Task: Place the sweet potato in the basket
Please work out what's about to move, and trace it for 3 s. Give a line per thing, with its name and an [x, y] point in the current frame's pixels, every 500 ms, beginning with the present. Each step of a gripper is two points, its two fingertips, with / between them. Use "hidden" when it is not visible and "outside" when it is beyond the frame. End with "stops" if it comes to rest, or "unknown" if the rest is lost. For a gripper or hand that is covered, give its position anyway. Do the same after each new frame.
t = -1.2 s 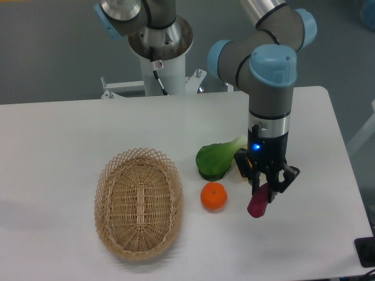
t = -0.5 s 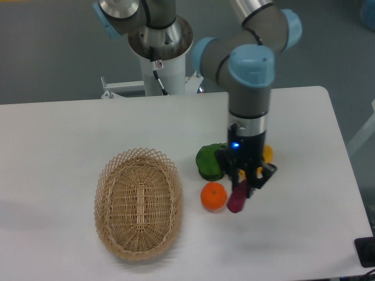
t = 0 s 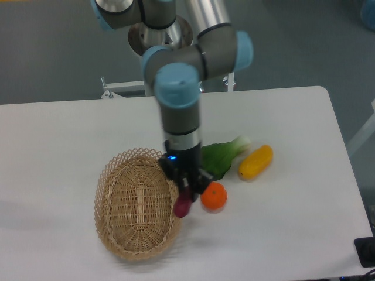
purple sweet potato: [184, 202] [140, 207] [140, 205] [140, 202] stops
gripper: [195, 199]/[182, 193] [150, 204]/[139, 196] [145, 206]/[135, 198] [148, 210]/[128, 195] [171, 224]/[144, 208] [241, 197]/[208, 180] [293, 165]/[260, 145]

